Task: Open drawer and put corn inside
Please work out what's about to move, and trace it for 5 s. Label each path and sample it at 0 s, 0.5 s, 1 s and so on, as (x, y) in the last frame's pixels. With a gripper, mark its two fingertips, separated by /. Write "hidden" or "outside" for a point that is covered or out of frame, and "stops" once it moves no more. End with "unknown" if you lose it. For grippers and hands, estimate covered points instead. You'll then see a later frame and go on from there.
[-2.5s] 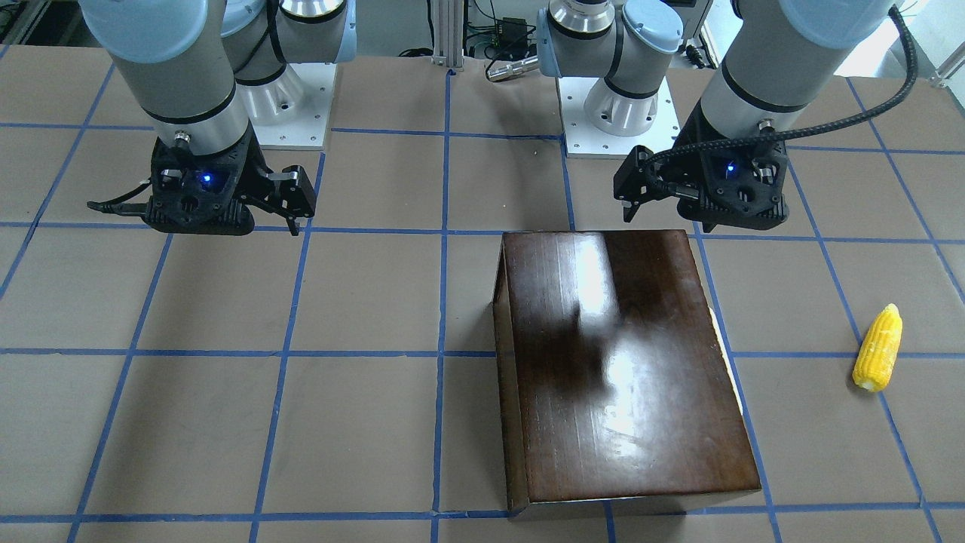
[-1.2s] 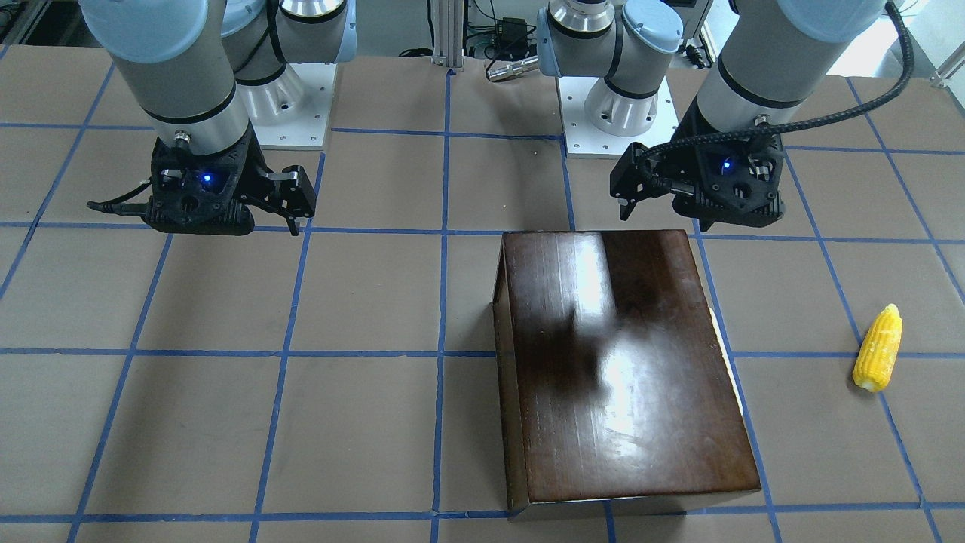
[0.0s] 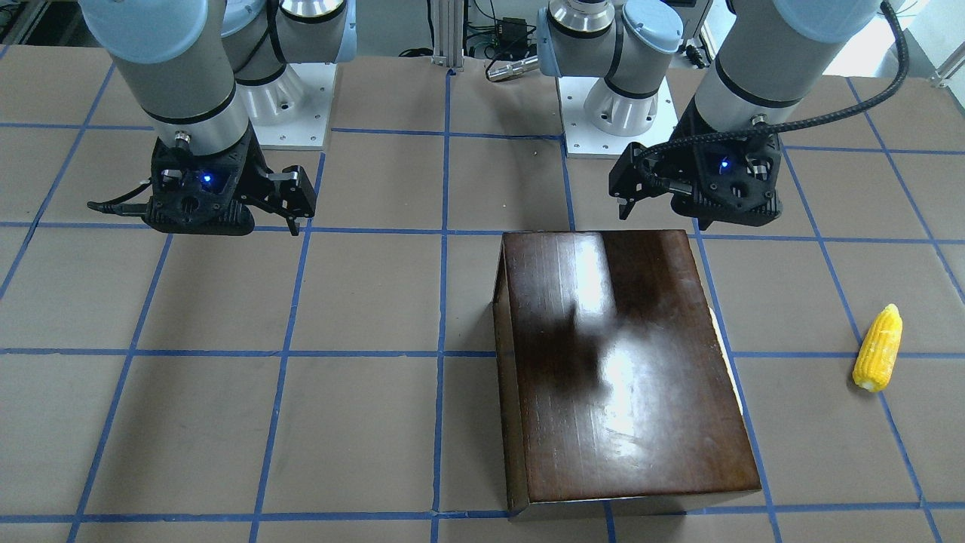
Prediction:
robot's left gripper: (695, 224)/(624, 215) (700, 226)/(628, 217) (749, 230)/(678, 225) (818, 248)/(755, 248) (839, 288)/(783, 280) (828, 333)/(775, 320) (799, 360)/(752, 347) (774, 372)/(732, 357) (760, 378)/(720, 363) (753, 380)/(714, 366) (749, 382)/(710, 368)

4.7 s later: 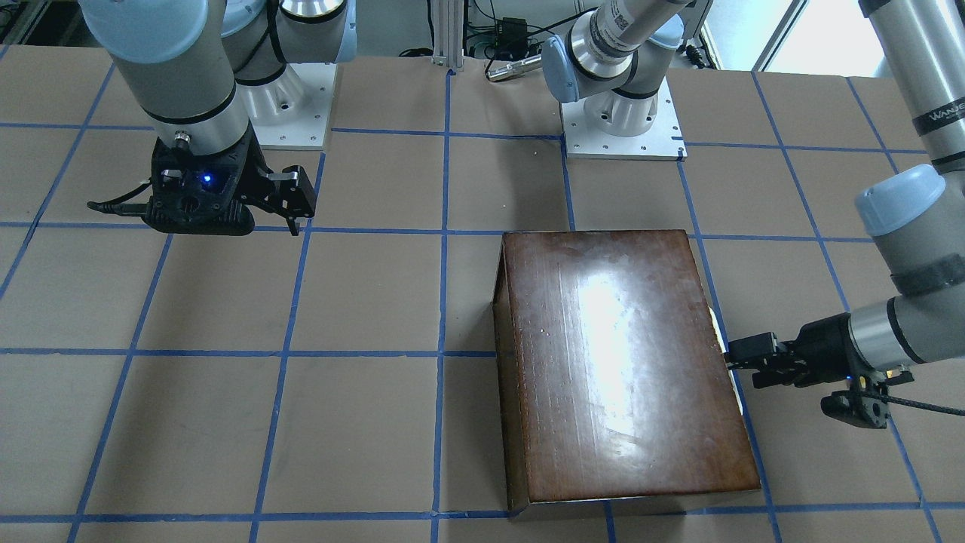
wooden drawer with white handle: (691, 362) (692, 362) (695, 362) (699, 362) (702, 362) (706, 362) (710, 362) (721, 363) (732, 363) (743, 363) (754, 363)
robot's left gripper: (750, 381)/(711, 367) (752, 384)/(712, 370) (756, 389)/(716, 374) (760, 390)/(720, 375) (765, 389)/(724, 374) (770, 390)/(729, 374) (779, 394)/(737, 378) (786, 393)/(742, 376) (797, 396)/(752, 376) (822, 395)/(777, 375) (838, 397)/(791, 376)

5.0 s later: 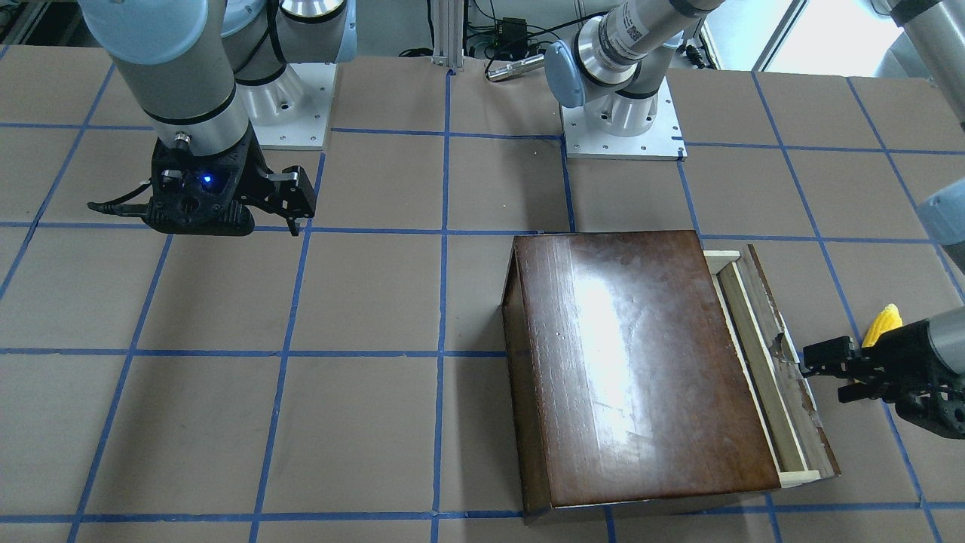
wooden drawer with white handle: (754, 363) (765, 363) (777, 363) stops
robot's left gripper: (838, 396)/(791, 376) (853, 397)/(806, 375) (865, 398)/(817, 374) (878, 374)/(828, 351) (945, 339)/(889, 316) outside/(919, 304) (946, 349)/(897, 314) (911, 349)/(865, 316) (907, 354)/(861, 321) (897, 357)/(853, 325) (885, 355)/(855, 333)

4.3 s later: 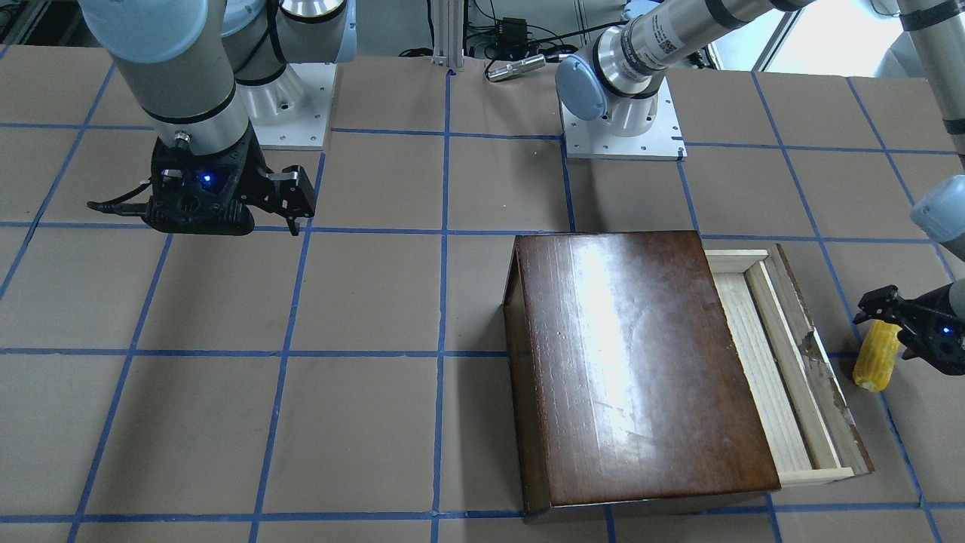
yellow corn cob: (878, 348) (890, 350) (903, 352) (900, 351) (881, 348) (862, 345) (836, 349) (810, 352) (788, 356) (778, 361) (772, 363)
robot's left gripper: (900, 355)/(855, 322) (895, 358)/(852, 327) (888, 352)/(867, 337) (934, 350)/(909, 336) (932, 337)/(911, 329) (861, 341)/(841, 338) (813, 346)/(795, 346) (788, 350)/(771, 350) (772, 357)/(755, 355) (768, 362)/(744, 360) (807, 343)/(749, 337)

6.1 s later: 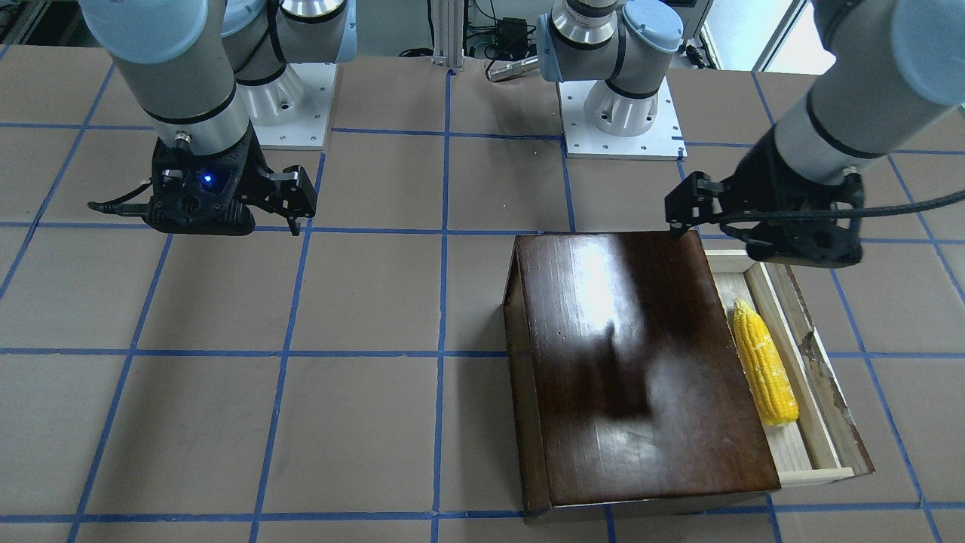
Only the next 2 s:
robot's left gripper: (750, 241)/(677, 234) (692, 234)/(619, 225) (684, 237)/(612, 228) (679, 245)/(609, 237) (679, 232)/(609, 224)

